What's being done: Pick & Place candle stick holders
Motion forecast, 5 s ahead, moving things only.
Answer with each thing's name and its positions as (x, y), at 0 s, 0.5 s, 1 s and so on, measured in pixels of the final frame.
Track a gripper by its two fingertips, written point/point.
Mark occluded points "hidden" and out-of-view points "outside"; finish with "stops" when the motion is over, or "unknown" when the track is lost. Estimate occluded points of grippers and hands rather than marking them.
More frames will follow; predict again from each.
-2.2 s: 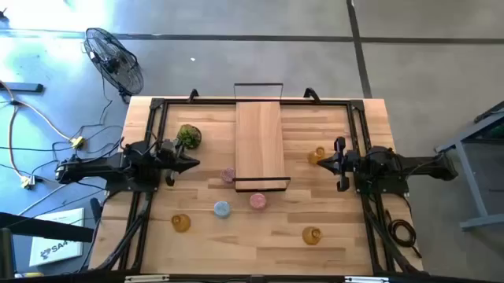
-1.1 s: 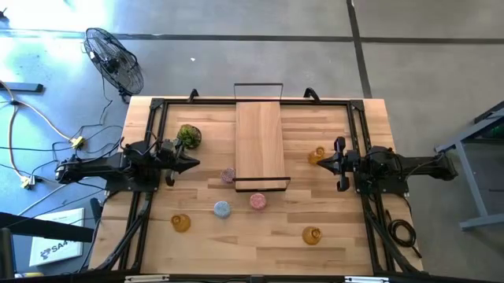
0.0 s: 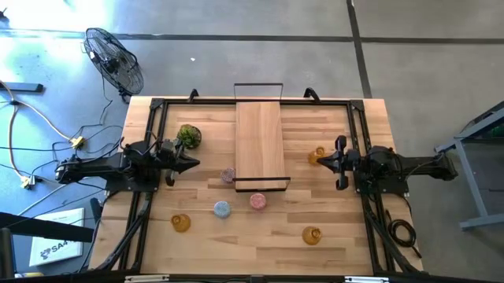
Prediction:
amber glass candlestick holder: (317, 156) (317, 156) (317, 156) (317, 156) (317, 156) (317, 156) (317, 156) (317, 156) (317, 156) (313, 150) (307, 140)
robot's left gripper: (200, 163)/(200, 163) (200, 163)/(200, 163) (200, 163)/(200, 163) (200, 162)/(200, 162) (200, 158)/(200, 159) stops
robot's right gripper: (316, 160)/(316, 160) (318, 153)/(318, 152) (318, 153)/(318, 153) (318, 149)/(321, 141) (320, 148)/(326, 137) (318, 149)/(326, 139) (317, 155)/(324, 146) (317, 156)/(324, 147) (316, 154)/(323, 145) (315, 152)/(319, 147) (306, 142)/(309, 137)

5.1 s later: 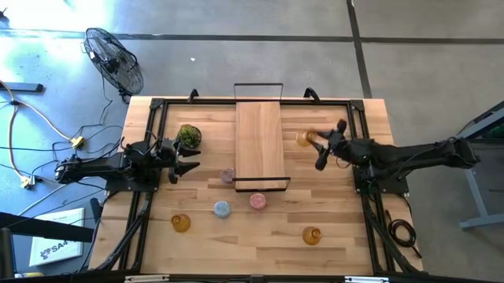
amber glass candlestick holder: (306, 138) (292, 109) (258, 106) (252, 109) (247, 111) (246, 110) (248, 111) (251, 109) (253, 108) (247, 112) (248, 112)
robot's right gripper: (306, 135)/(310, 130) (292, 107)/(294, 101) (256, 103)/(257, 97) (247, 111)/(248, 106) (245, 106)/(247, 101) (244, 107)/(246, 102) (248, 107)/(250, 103) (251, 105)/(254, 101) (249, 107)/(256, 99) (247, 107)/(254, 97) (272, 125)/(277, 112)

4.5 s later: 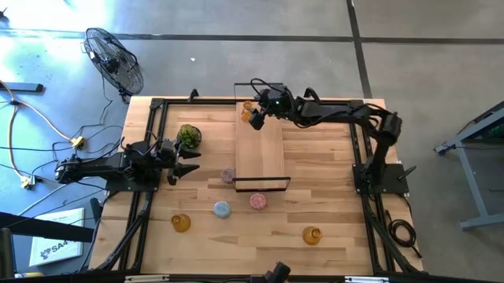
robot's left gripper: (201, 156)/(199, 167) (201, 157)/(199, 167) (201, 157)/(199, 167) (201, 157)/(199, 167) (201, 157)/(199, 167) (201, 162)/(197, 172) (201, 163)/(197, 172) (200, 165)/(196, 175) (200, 169)/(195, 180) (201, 161)/(199, 172) (201, 167)/(198, 179)
robot's right gripper: (247, 107)/(254, 97) (272, 125)/(277, 112) (308, 178)/(308, 164) (311, 214)/(310, 201) (309, 228)/(309, 215) (301, 239)/(302, 227) (290, 230)/(291, 219) (282, 227)/(283, 211) stops

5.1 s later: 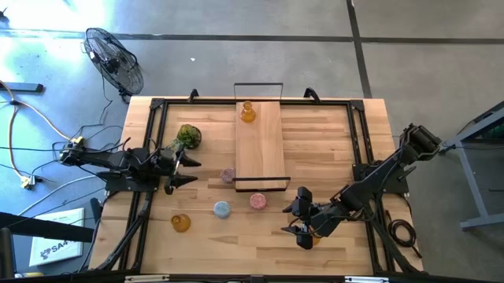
robot's left gripper: (201, 166)/(198, 179) (201, 157)/(199, 172) (202, 158)/(201, 173) (205, 161)/(203, 180) (209, 163)/(210, 182) (217, 169)/(218, 187) (217, 170)/(218, 189) (219, 166)/(222, 184) (223, 167)/(226, 185) (228, 168)/(231, 187) (229, 167)/(232, 185)
robot's right gripper: (281, 229)/(282, 213) (281, 228)/(282, 212) (281, 229)/(282, 213) (282, 239)/(281, 222) stops

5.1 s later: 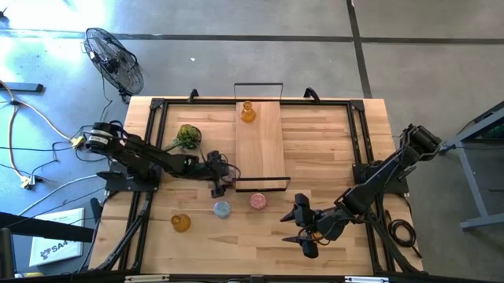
purple patterned candle tin: (228, 175) (228, 176) (228, 176) (224, 170) (226, 164) (236, 161) (247, 157) (248, 163) (247, 167) stops
robot's left gripper: (230, 167)/(233, 185) (231, 171)/(233, 184) (225, 172)/(227, 185) (219, 162)/(223, 176) (229, 156)/(230, 171) (243, 145)/(242, 161) (250, 152)/(251, 165) (252, 158)/(252, 171) (251, 162)/(251, 175) (251, 163)/(251, 178) (256, 161)/(256, 175)

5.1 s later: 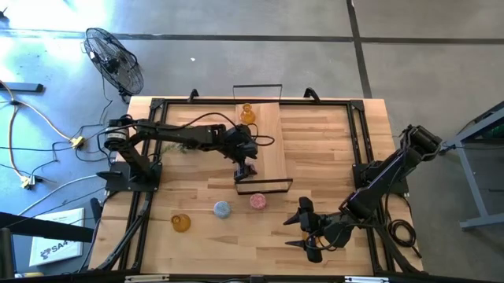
robot's left gripper: (257, 159)/(257, 173) (247, 150)/(248, 166) (212, 176)/(216, 194) (185, 205)/(193, 223) (166, 212)/(177, 227) (169, 215)/(177, 232) (173, 212)/(180, 229) (176, 214)/(182, 230) (176, 213)/(182, 230) (172, 209)/(178, 225) (174, 209)/(181, 225)
robot's right gripper: (286, 243)/(284, 225) (286, 244)/(284, 226) (288, 247)/(284, 229) (288, 249)/(283, 230) stops

